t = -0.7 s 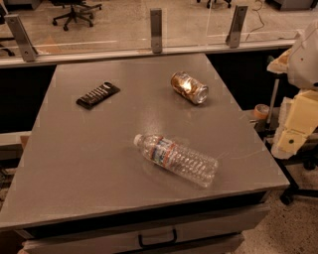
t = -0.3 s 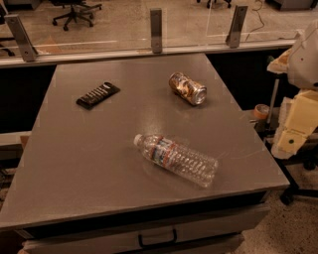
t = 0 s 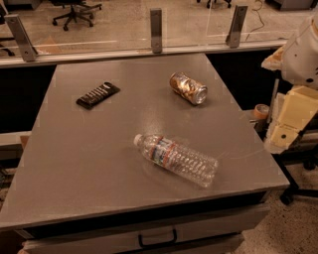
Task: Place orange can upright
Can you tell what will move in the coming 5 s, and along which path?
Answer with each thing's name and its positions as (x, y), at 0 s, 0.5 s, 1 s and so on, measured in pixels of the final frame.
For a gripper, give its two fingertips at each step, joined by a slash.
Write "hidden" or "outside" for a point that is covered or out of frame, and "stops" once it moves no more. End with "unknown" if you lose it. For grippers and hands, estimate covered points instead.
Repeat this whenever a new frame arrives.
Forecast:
orange can: (188, 88) (189, 88) (189, 88) (190, 88) (191, 88) (190, 88) (188, 88) (189, 88) (193, 72) (197, 51) (196, 39)
robot gripper: (271, 149)/(264, 65) (227, 126)/(231, 58) (189, 106)/(204, 52) (169, 96)/(195, 54) (160, 95)/(195, 64) (160, 97)/(197, 74) (167, 98)/(197, 79) (173, 94)/(192, 82) (177, 76)/(192, 64) (179, 55)/(193, 41) (178, 43)/(191, 29)

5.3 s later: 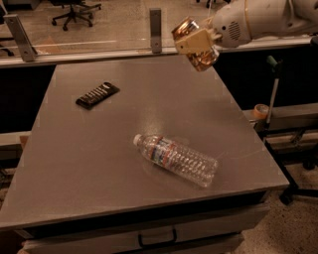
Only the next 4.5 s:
orange can: (195, 44) (193, 55) (197, 67) (200, 77) (202, 83) (205, 89) (208, 97) (212, 102) (215, 104) (215, 104)
robot gripper: (177, 47)/(189, 32) (177, 56)/(185, 41) (184, 67)/(188, 52) (190, 77)/(192, 62) (193, 83)/(193, 68) (196, 90)/(194, 75) (201, 100)/(197, 82) (212, 111)/(201, 85) (229, 123)/(210, 79) (235, 112)/(220, 68)

